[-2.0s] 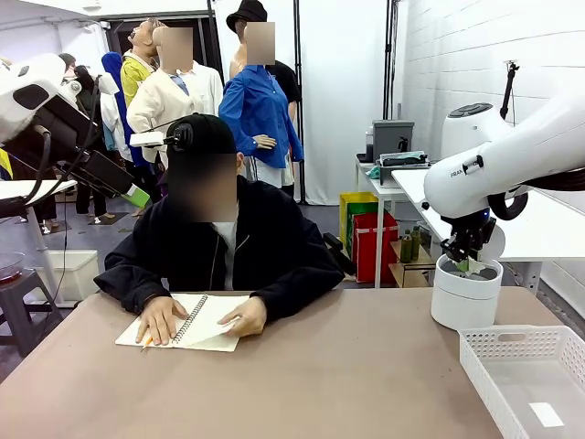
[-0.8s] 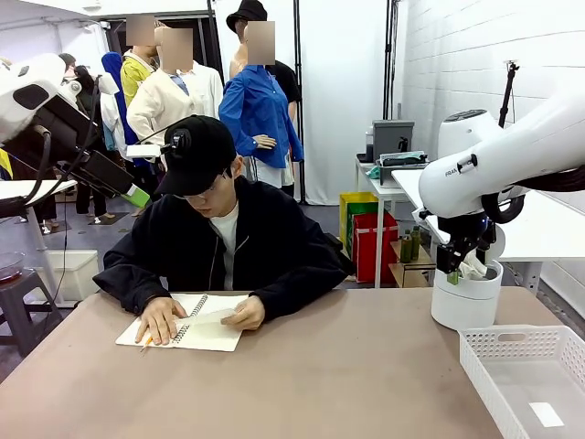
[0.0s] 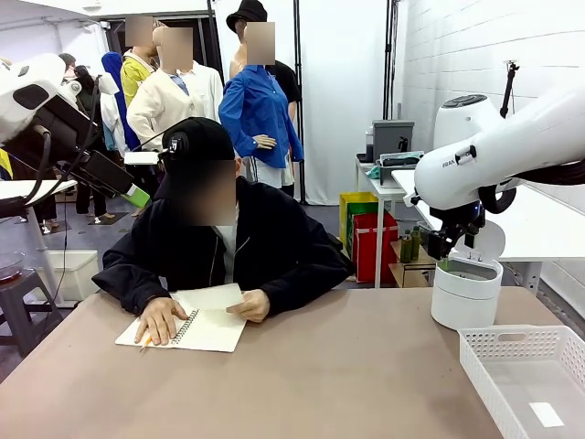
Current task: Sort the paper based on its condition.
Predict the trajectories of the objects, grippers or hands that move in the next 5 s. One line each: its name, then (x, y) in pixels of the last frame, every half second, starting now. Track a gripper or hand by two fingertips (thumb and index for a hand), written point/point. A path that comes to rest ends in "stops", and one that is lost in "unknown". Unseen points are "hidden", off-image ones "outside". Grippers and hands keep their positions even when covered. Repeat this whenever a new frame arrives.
white notebook paper: (208, 299) (211, 299) (227, 294) (234, 291) (234, 288) (236, 280) (235, 273) (225, 268) (216, 263) hidden hidden
hand on the left: (187, 318)/(174, 338) (187, 318)/(174, 338) (186, 318)/(174, 338) (186, 318)/(174, 338) (185, 311)/(173, 332) (180, 273)/(171, 303) (178, 244)/(173, 280) (189, 250)/(191, 273) (200, 256)/(210, 267) (204, 251)/(224, 258) (202, 241)/(226, 255)
hand on the right: (228, 309)/(236, 311) (232, 305)/(239, 308) (242, 298)/(246, 303) (246, 295)/(250, 300) (246, 293)/(249, 298) (246, 282)/(247, 287) (244, 272)/(241, 275) (230, 264)/(223, 260) (217, 256)/(205, 246) (219, 251)/(203, 252) (223, 248)/(208, 256)
robot's right gripper: (471, 249)/(445, 268) (468, 252)/(443, 270) (470, 251)/(444, 269) (449, 253)/(422, 270) (406, 218)/(380, 237) (379, 179)/(355, 194) (370, 180)/(346, 195) (369, 179)/(346, 195) (368, 177)/(345, 193) (352, 170)/(329, 187) (348, 164)/(325, 181)

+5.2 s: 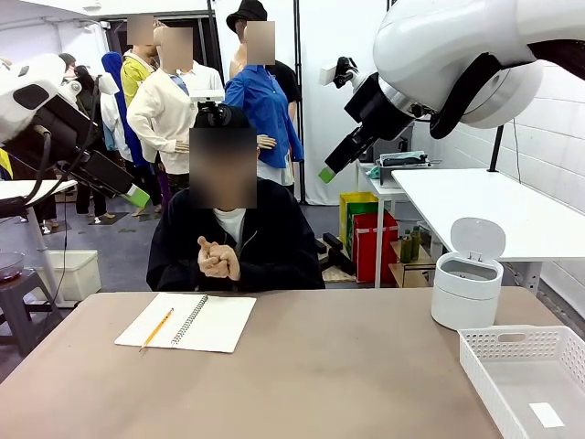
white notebook paper: hidden hidden hidden (221, 272) hidden (354, 338) (358, 342) stops
white notebook paper: (216, 323) (216, 323) (216, 323) (216, 323) (216, 323) (216, 323) (216, 323) (215, 323) (210, 322) (205, 321) (201, 320)
spiral notebook: (188, 322) (188, 322) (188, 322) (188, 322) (188, 322) (188, 322) (188, 322) (187, 322) (181, 323) (174, 324) (168, 325)
orange pencil: (157, 330) (157, 330) (157, 330) (157, 330) (157, 330) (157, 330) (157, 330) (155, 326) (146, 308) (137, 289) (135, 278)
hand on the left: (201, 238)/(224, 256) (214, 252)/(230, 274) (220, 255)/(231, 273) (219, 258)/(231, 273) (188, 257)/(219, 276) (170, 262)/(188, 271) (156, 275)/(151, 287) (161, 325)/(143, 335) (150, 306)/(141, 316) (139, 288)/(138, 297) (137, 277)/(143, 286)
hand on the right: (222, 247)/(208, 253) (228, 260)/(210, 260) (228, 259)/(213, 264) (237, 259)/(227, 269) (283, 279)/(287, 292) (322, 337)/(339, 345) (252, 288)/(259, 299) (240, 299)/(247, 308) (236, 298)/(237, 310) (232, 296)/(228, 312) (227, 295)/(219, 313)
robot's right gripper: (348, 162)/(324, 180) (348, 160)/(324, 177) (348, 159)/(325, 177) (345, 154)/(321, 172) (340, 139)/(316, 156) (340, 138)/(317, 155) (340, 138)/(316, 155) (340, 138)/(316, 155) (340, 138)/(316, 155) (340, 138)/(316, 155) (344, 149)/(321, 166)

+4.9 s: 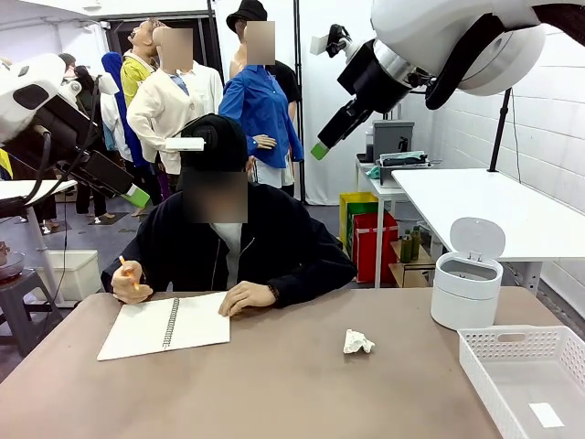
orange pencil: (130, 274) (158, 291) (181, 305) (185, 309) (189, 307) stops
hand on the left: (131, 273)/(136, 283) (161, 293)/(170, 301) (187, 310)/(198, 318) (193, 318)/(200, 324) (197, 313)/(204, 321) stops
hand on the right: (229, 295)/(220, 314) (222, 295)/(214, 311) (217, 296)/(209, 311) (217, 301)/(206, 319) stops
robot's right gripper: (340, 140)/(317, 157) (371, 215)/(350, 230) (377, 254)/(356, 274) (378, 278)/(356, 305) (379, 274)/(355, 301) (382, 290)/(359, 317) (380, 323)/(357, 348) (370, 330)/(347, 353) (372, 338)/(348, 359) stops

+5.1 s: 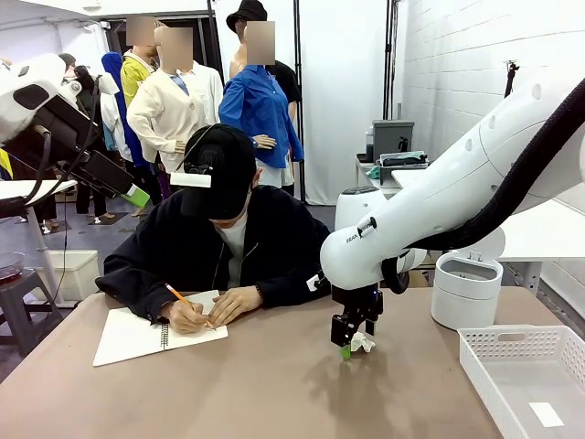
white notebook paper: (358, 342) (356, 343) (355, 344) (354, 338) (367, 297) (395, 241) (431, 219) (463, 227) (467, 229) (471, 237) (471, 240)
white notebook paper: (196, 320) (196, 320) (196, 320) (196, 320) (196, 320) (196, 320) (196, 320) (196, 320) (209, 324) stops
spiral notebook: (163, 327) (163, 327) (163, 327) (163, 327) (163, 327) (163, 327) (163, 327) (163, 327) (178, 327) stops
orange pencil: (190, 306) (189, 307) (188, 307) (188, 307) (188, 308) (186, 308) (186, 307) (160, 296) (145, 310) (152, 326) (154, 330)
hand on the left: (200, 310)/(207, 319) (199, 310)/(206, 320) (197, 311)/(204, 320) (197, 311)/(204, 320) (196, 311)/(203, 321) (194, 311)/(202, 320) (194, 311)/(201, 320) (167, 301)/(162, 309) (149, 320)/(144, 331) (152, 333)/(150, 346) (166, 331)/(161, 345)
hand on the right: (214, 299)/(208, 320) (214, 299)/(208, 320) (214, 299)/(208, 321) (214, 299)/(207, 321) (214, 299)/(207, 321) (214, 299)/(207, 321) (214, 299)/(207, 321) (212, 295)/(202, 307) (220, 288)/(219, 309) (195, 324)/(199, 347) (189, 334)/(193, 351)
robot's right gripper: (372, 337)/(348, 358) (372, 337)/(348, 358) (370, 342)/(350, 358) (364, 347)/(357, 353) (373, 303)/(370, 305) (403, 245)/(400, 247) (443, 222)/(439, 223) (474, 229)/(470, 231) (476, 232)/(472, 233) (481, 240)/(477, 241) (481, 243)/(477, 244)

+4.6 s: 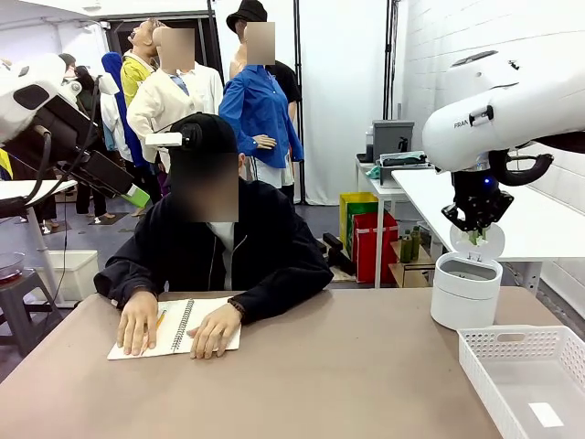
white notebook paper: (212, 325) (212, 325) (212, 325) (211, 322) (211, 312) (210, 316) (209, 312) (210, 314) (212, 312) (218, 303) (224, 298)
hand on the left: (154, 336)/(152, 348) (169, 330)/(163, 344) (176, 327)/(166, 345) stops
hand on the right: (188, 333)/(193, 356) (189, 334)/(193, 350) (205, 321)/(200, 335) (218, 318)/(222, 326) (224, 319)/(230, 317) (223, 308)/(236, 310) (232, 302)/(229, 311) (229, 301)/(233, 309) (228, 300)/(239, 306) (234, 296)/(244, 305) (240, 294)/(250, 305)
robot's right gripper: (483, 242)/(478, 243) (481, 243)/(477, 245) (484, 242)/(475, 244) (495, 237)/(465, 244) (510, 240)/(466, 248) (517, 236)/(472, 234) (504, 249)/(460, 244) (499, 236)/(456, 234) (489, 234)/(447, 236) (494, 233)/(451, 234) (494, 233)/(451, 234)

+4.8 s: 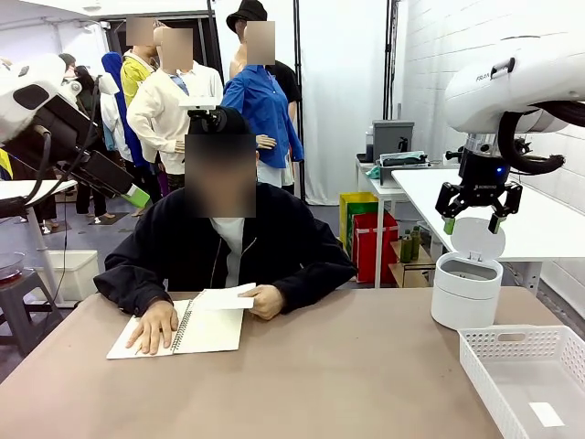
white notebook paper: (224, 298) (224, 299) (224, 295) (224, 275) (206, 278) (198, 277) hidden hidden hidden (346, 324) (348, 328)
hand on the left: (175, 329)/(167, 348) (175, 329)/(167, 347) (182, 315)/(176, 339) (215, 249)/(218, 302) (210, 270)/(217, 288) (195, 281)/(207, 281) (195, 278)/(211, 290) (192, 274)/(223, 289) (188, 272)/(232, 281) (183, 270)/(221, 270) (167, 273)/(197, 274)
hand on the right: (239, 294)/(250, 305) (240, 294)/(250, 305) (237, 290)/(246, 301) (221, 273)/(221, 283) (212, 271)/(203, 273) (206, 273)/(197, 263) (203, 273)/(191, 282) (225, 276)/(225, 289) (281, 303)/(298, 306) (296, 318)/(311, 319) (230, 289)/(236, 299)
robot's right gripper: (493, 233)/(451, 234) (472, 221)/(431, 221) (405, 184)/(372, 178) (376, 173)/(354, 175) (370, 170)/(350, 172) (371, 170)/(350, 173) (374, 176)/(354, 180) (374, 174)/(354, 179) stops

